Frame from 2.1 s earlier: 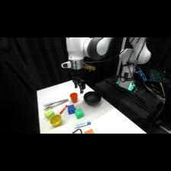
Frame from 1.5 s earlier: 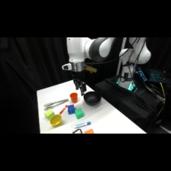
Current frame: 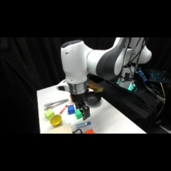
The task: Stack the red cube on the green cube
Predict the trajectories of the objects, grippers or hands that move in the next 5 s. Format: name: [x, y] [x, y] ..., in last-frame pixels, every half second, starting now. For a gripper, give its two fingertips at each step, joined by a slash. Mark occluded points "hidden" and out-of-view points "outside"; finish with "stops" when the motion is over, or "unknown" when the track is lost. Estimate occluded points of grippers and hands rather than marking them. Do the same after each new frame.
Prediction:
red cube: [90, 133] [90, 133] [90, 133] [90, 133] [90, 133] [90, 133] hidden hidden [90, 133] [92, 132] [93, 127]
gripper: [77, 108]/[85, 119] [81, 114]/[90, 126] [84, 120]/[93, 133] [84, 124]/[93, 137] [86, 127]/[94, 140] [87, 130]/[96, 143] [88, 131]/[95, 143] [89, 134]/[94, 141] [89, 134]/[94, 142] [91, 130]/[96, 138] [94, 122]/[99, 130]

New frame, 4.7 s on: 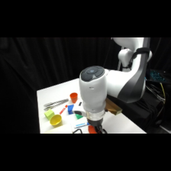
red cube: [94, 131] [92, 124] [91, 117] [89, 110] [83, 107] [79, 106] [78, 108] [78, 110] stops
gripper: [93, 127]/[98, 135] [94, 118]/[99, 125] [91, 110]/[95, 117] [89, 107]/[92, 113] [83, 104]/[85, 109] [79, 103]/[80, 108] [78, 106]/[79, 111] [78, 107]/[79, 112] [78, 105]/[79, 113] [77, 104]/[79, 113] [77, 102]/[79, 111]

